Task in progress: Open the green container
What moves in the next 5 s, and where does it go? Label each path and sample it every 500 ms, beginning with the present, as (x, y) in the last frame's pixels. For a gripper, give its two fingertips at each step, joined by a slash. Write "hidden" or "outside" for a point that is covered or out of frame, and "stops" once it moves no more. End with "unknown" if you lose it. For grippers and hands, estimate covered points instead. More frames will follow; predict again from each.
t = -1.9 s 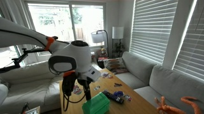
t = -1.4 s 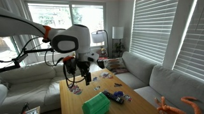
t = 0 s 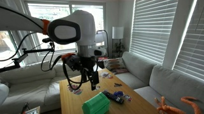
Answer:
gripper: (94, 90)/(86, 82) (93, 101)/(85, 90) (91, 109)/(83, 97) (91, 109)/(82, 98) (97, 109)/(85, 100) (100, 106)/(89, 97) (100, 106)/(89, 97) (100, 107)/(89, 97) (101, 108)/(91, 98) (103, 108)/(94, 99) (102, 106)/(95, 99)

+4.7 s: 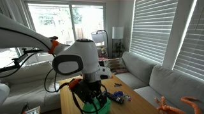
green plastic container: (97, 105) (96, 104) (94, 102) (92, 101) (91, 99) (90, 96) (88, 93) (88, 92) (88, 91) (87, 88) (86, 88)
gripper: (102, 107)/(95, 100) (102, 106)/(95, 99) (99, 102)/(92, 95) (96, 101)/(90, 93) (96, 100)/(90, 92) (95, 95)/(91, 86) (91, 93)/(88, 83) (91, 93)/(88, 83) (91, 92)/(88, 83) (88, 90)/(86, 80) (86, 91)/(85, 82)

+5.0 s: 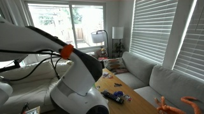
gripper: (86, 91)/(85, 82) (86, 91)/(85, 82) (87, 92)/(86, 82) (89, 91)/(88, 82) (88, 89)/(87, 80) (89, 87)/(88, 79) (88, 89)/(88, 80) (88, 90)/(88, 81) stops

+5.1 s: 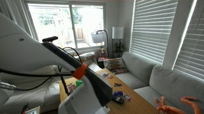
gripper: (88, 91)/(88, 80) (89, 92)/(89, 79) (90, 91)/(89, 78) (88, 91)/(87, 78) (89, 91)/(86, 77) (88, 87)/(83, 74) (91, 92)/(85, 80) (92, 85)/(85, 77) (91, 83)/(85, 77) (91, 81)/(84, 77) (90, 81)/(84, 78)

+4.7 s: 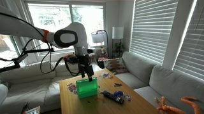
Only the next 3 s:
green plastic container: (87, 88) (87, 88) (87, 88) (87, 89) (88, 91) (88, 93) (88, 94)
gripper: (91, 81)/(85, 77) (90, 81)/(84, 78) (90, 84)/(84, 81) (88, 86)/(82, 83) (88, 87)/(82, 84) (90, 85)/(84, 81) (90, 75)/(85, 72)

